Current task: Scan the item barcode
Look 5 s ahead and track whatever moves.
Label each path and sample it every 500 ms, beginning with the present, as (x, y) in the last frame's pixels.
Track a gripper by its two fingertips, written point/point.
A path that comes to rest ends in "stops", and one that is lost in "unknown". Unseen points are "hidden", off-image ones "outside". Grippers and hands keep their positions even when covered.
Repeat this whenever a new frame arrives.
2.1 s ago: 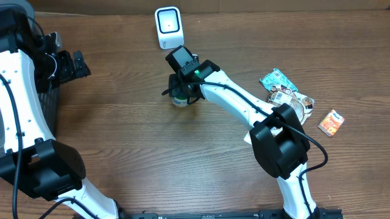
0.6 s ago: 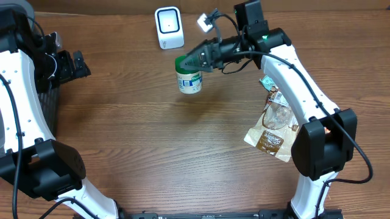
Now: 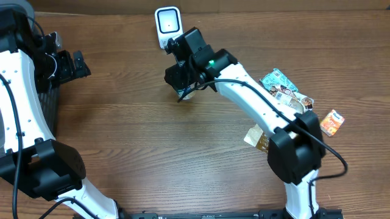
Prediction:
white jar with green lid: (185, 89) (189, 92) (188, 90) (184, 90) (182, 89) (182, 89) (182, 89) (176, 89) (173, 83) (174, 74) (171, 60)
robot's right gripper: (171, 79)/(185, 70) (173, 81)/(187, 73) (172, 81)/(187, 72) (172, 82)/(188, 73) (171, 85)/(191, 72) (171, 85)/(188, 73) (172, 87)/(188, 76) (172, 86)/(184, 77) (163, 76)/(168, 65) (178, 73)/(173, 61) (166, 62)/(176, 51)

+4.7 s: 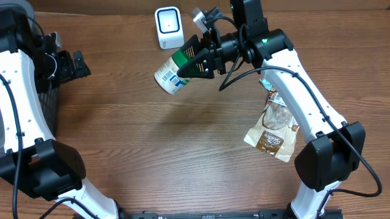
white jar with green lid: (174, 72) (171, 49) (175, 13) (173, 15) (173, 17) (173, 22) (178, 18) (179, 16) (174, 17) (166, 11) (156, 8)
robot's right gripper: (178, 72)/(173, 60) (165, 50)/(176, 36) (170, 22)/(174, 7) (170, 24)/(170, 11) (171, 27)/(170, 14) (170, 29)/(168, 16) (179, 30)/(173, 19) (180, 25)/(173, 16) (174, 29)/(167, 21) (166, 20)/(163, 9) (152, 11)/outside

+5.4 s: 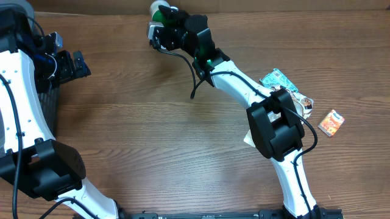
white jar with green lid: (161, 13) (167, 15) (172, 18) (167, 14) (162, 11) (165, 24) (202, 87) (244, 94) (254, 105) stops
robot's right gripper: (159, 23)/(161, 7) (170, 23)/(169, 10) (171, 28)/(167, 18) (172, 29)/(167, 19) (163, 31)/(161, 18) (159, 31)/(168, 13) (195, 93)/(204, 81) (234, 90)/(256, 77) (241, 92)/(264, 81) (235, 68)/(265, 52) (260, 124)/(293, 101)

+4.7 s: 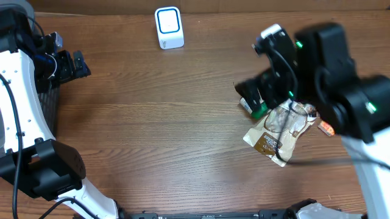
robot's left gripper: (61, 84)/(91, 73) (61, 84)/(91, 73) (61, 84)/(91, 73) (61, 84)/(91, 73) (61, 84)/(91, 73) (61, 84)/(91, 73) (61, 84)/(91, 72) (84, 103)/(121, 100) (93, 120)/(130, 123) (98, 116)/(135, 122) (108, 124)/(142, 132)
robot's right gripper: (241, 89)/(273, 67) (264, 127)/(299, 104) (296, 79)/(342, 67) (277, 112)/(314, 103) (266, 127)/(297, 119) stops

